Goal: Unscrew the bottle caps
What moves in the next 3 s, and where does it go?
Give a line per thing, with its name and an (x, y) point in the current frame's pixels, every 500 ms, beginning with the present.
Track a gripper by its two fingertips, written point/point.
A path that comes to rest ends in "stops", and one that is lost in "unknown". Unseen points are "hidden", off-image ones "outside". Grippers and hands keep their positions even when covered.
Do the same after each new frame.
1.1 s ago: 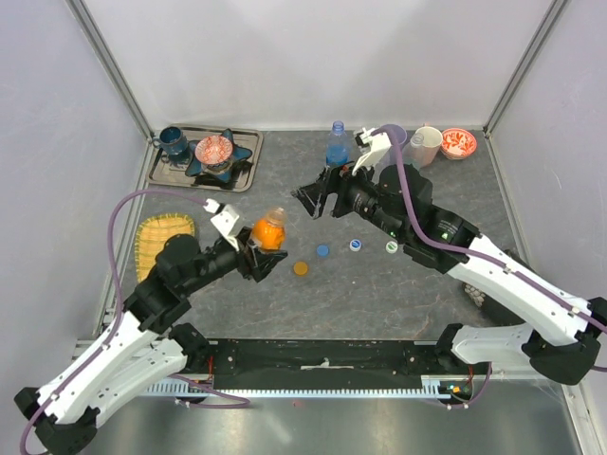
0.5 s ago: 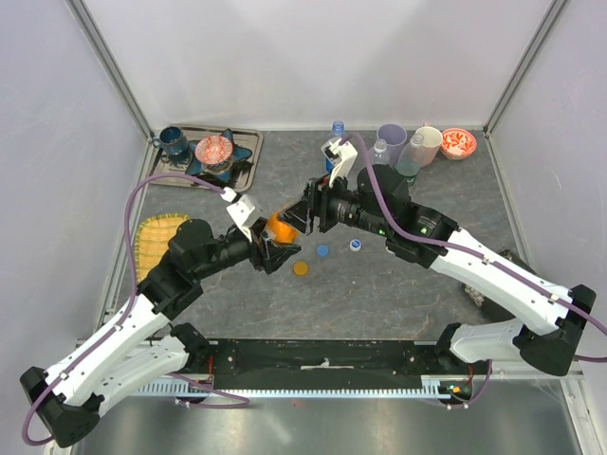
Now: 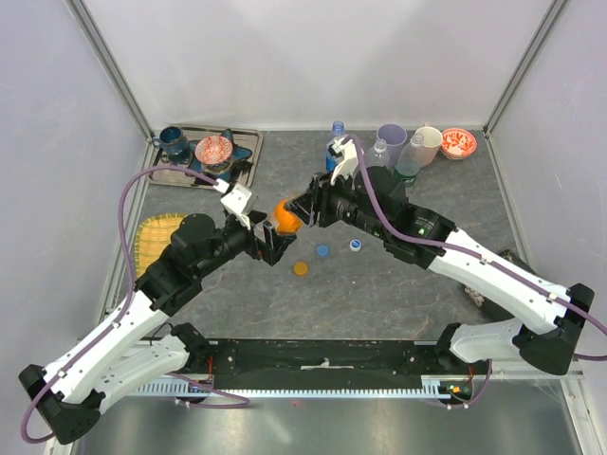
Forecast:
orange juice bottle: (289, 214) (302, 194) (304, 190) stops
robot's left gripper: (267, 215)/(294, 233) (226, 234)/(258, 241) (226, 241)/(256, 248) (226, 241)/(257, 248) (227, 240)/(257, 247) (228, 241)/(259, 247) (249, 244)/(278, 244)
robot's right gripper: (291, 203)/(302, 198) (301, 178)/(314, 176) (300, 175)/(311, 173) (297, 178)/(315, 176) (297, 183)/(320, 180) (311, 145)/(343, 144) (348, 222)/(382, 214)

